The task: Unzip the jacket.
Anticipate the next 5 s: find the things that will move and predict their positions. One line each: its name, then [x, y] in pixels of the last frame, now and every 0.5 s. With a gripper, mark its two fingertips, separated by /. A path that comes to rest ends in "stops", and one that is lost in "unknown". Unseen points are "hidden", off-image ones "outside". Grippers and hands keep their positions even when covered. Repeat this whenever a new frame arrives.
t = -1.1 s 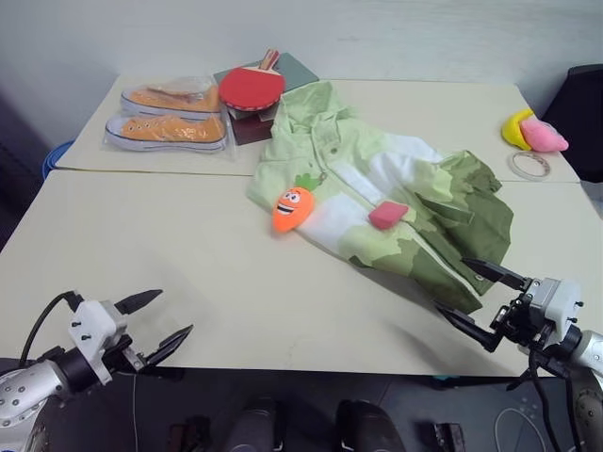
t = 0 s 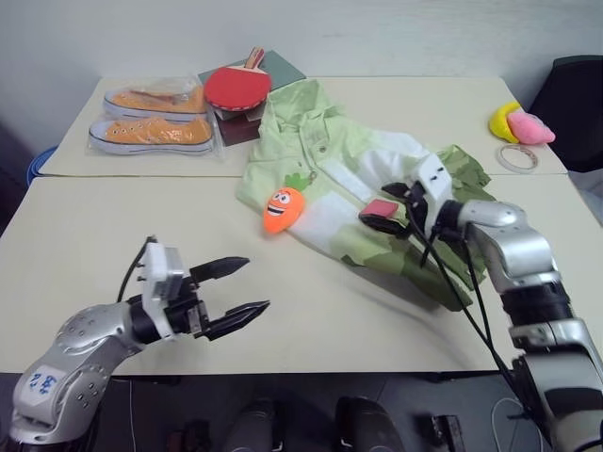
green and white hooded jacket: [371, 192] [375, 193] [376, 193] [373, 191] [381, 193] [389, 194] [353, 218] [324, 273] stops
pink block: [379, 212] [414, 206] [544, 212] [547, 246] [557, 253] [567, 260] [541, 242] [556, 253] stops
orange carrot plush zipper pull: [285, 205] [288, 205] [288, 205] [285, 205] [296, 209] [307, 212] [308, 275] [318, 366] [314, 371] [318, 365] [387, 327]
left gripper: [250, 260]/[270, 302] [246, 265]/[267, 304] [213, 245]/[236, 278] [225, 203]/[245, 236] [251, 207]/[264, 228] [278, 210]/[283, 220] [262, 284]/[269, 289] [243, 371]/[250, 389] [218, 333]/[220, 379] [250, 285]/[248, 338] [285, 268]/[287, 312]
right gripper: [381, 187]/[358, 217] [419, 195]/[394, 217] [559, 195]/[522, 209] [594, 192]/[540, 206] [535, 201]/[487, 224] [477, 209]/[434, 242] [423, 226]/[393, 268] [386, 261]/[377, 305] [349, 314]/[348, 354] [325, 335]/[318, 364] [394, 307]/[390, 316]

